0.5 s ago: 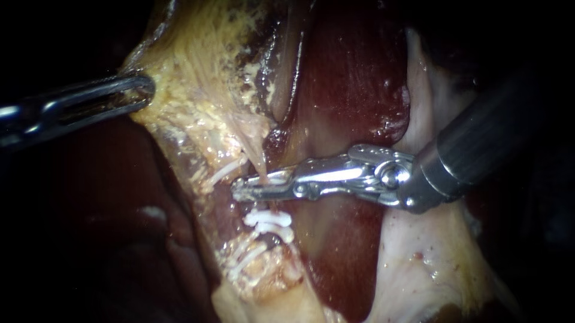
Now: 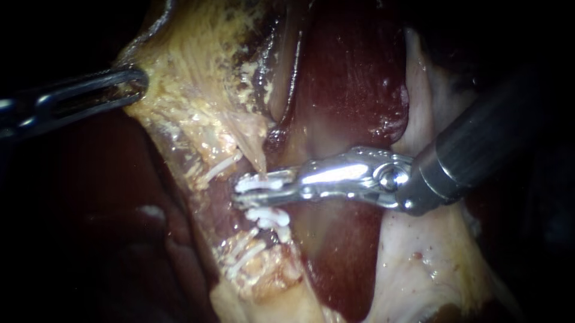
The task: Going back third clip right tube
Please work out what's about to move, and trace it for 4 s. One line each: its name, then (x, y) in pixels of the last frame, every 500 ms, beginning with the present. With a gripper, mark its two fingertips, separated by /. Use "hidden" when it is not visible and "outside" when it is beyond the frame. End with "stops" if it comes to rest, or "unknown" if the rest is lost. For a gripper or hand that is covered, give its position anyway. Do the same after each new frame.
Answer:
white surgical clip: (260, 184) (256, 184) (253, 185) (254, 183) (256, 181) (256, 182) (263, 182) (277, 181) (284, 181)
yellowish gallbladder tissue: (212, 85) (211, 85) (211, 85) (211, 85) (213, 86) (214, 87) (224, 89) (243, 90) (254, 90)
left gripper: (145, 74)/(144, 89) (145, 75)/(144, 90) (145, 76)/(144, 90) (145, 77)/(144, 91) (146, 77)/(144, 91) (146, 78)/(144, 91) (164, 83)/(162, 96) (204, 88)/(202, 100) (229, 87)/(227, 100)
right gripper: (238, 182)/(234, 201) (235, 184)/(229, 212) (231, 185)/(223, 223) (236, 179)/(229, 220) (282, 166)/(281, 214) (319, 150)/(325, 208) (335, 148)/(343, 208) (342, 145)/(351, 207) (342, 145)/(351, 207)

